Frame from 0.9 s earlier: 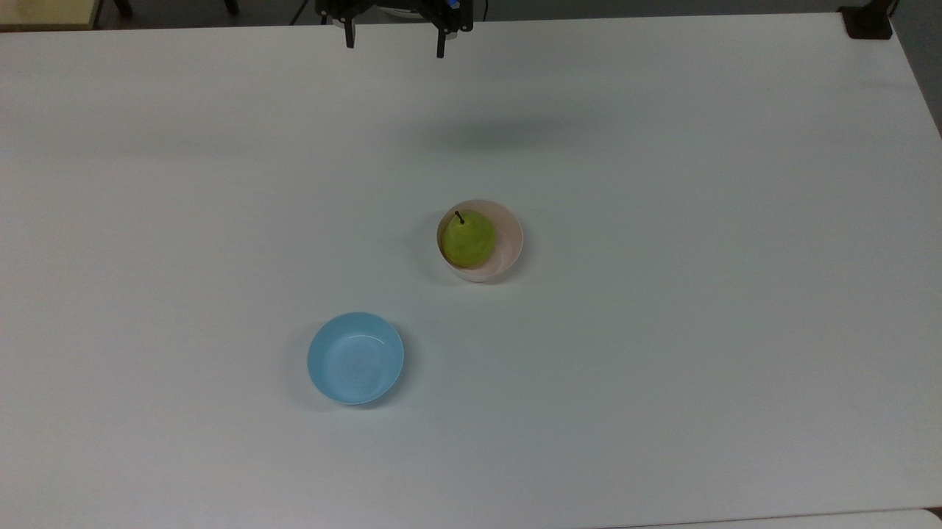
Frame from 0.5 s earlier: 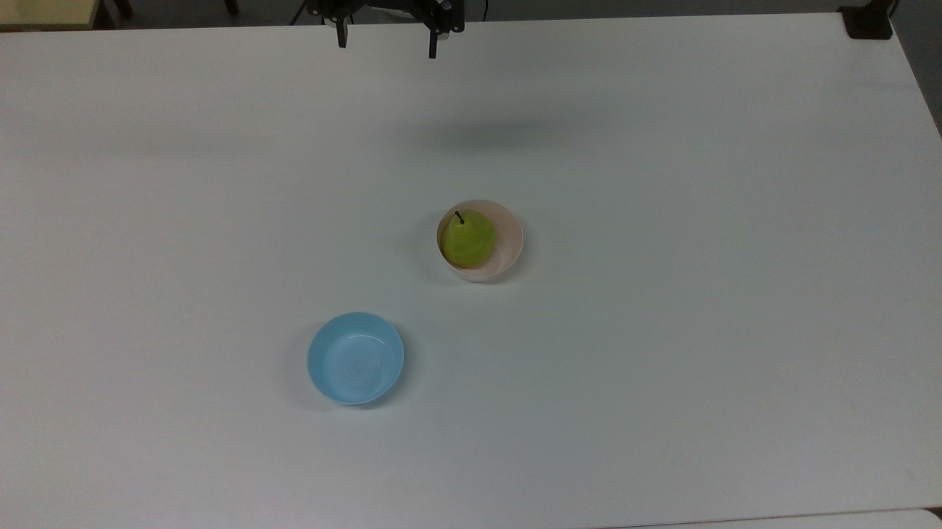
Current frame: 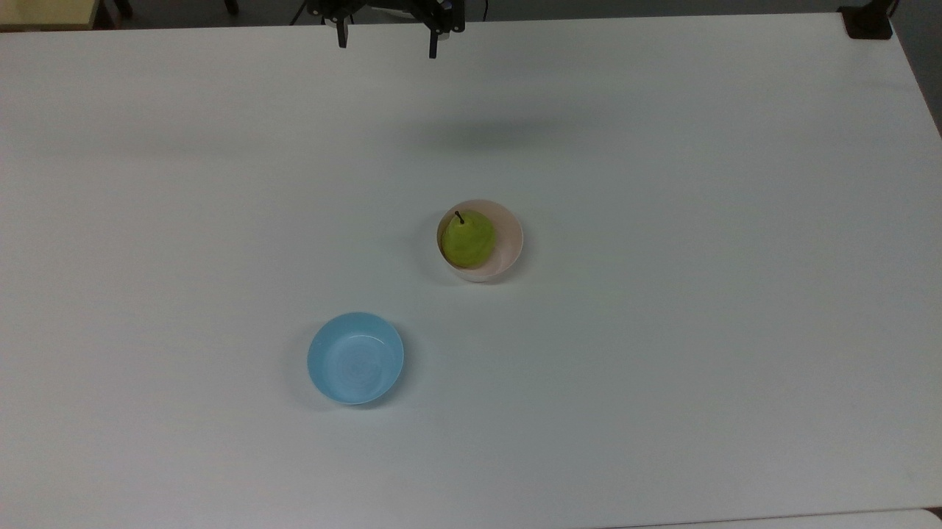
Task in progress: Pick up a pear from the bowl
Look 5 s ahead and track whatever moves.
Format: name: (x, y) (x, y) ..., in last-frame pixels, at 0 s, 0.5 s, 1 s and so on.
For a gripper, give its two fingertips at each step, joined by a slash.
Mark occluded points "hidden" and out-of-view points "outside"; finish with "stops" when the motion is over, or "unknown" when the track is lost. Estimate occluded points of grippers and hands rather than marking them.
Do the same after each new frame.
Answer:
green pear: (468, 240) (468, 240) (468, 240) (468, 240) (469, 240) (475, 242) (477, 242) (479, 223) (449, 197) (357, 210) (317, 238)
black two-finger robot gripper: (341, 47)/(433, 57) (390, 101)/(476, 105) (438, 160)/(517, 157) (446, 200)/(517, 197) (447, 222)/(511, 218) (451, 239)/(506, 235) (454, 242)/(504, 238) (455, 222)/(506, 218) (423, 196)/(479, 193) (329, 206)/(387, 208) (290, 233)/(346, 236)

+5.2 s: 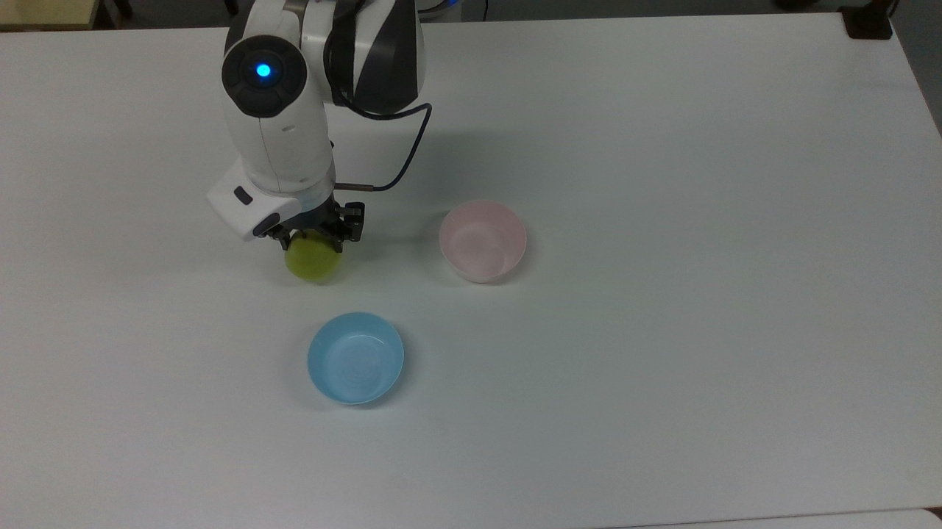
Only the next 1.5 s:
black two-finger robot gripper: (286, 248)/(340, 251) (270, 242)/(346, 247) (292, 163)/(377, 171) (339, 81)/(429, 91)

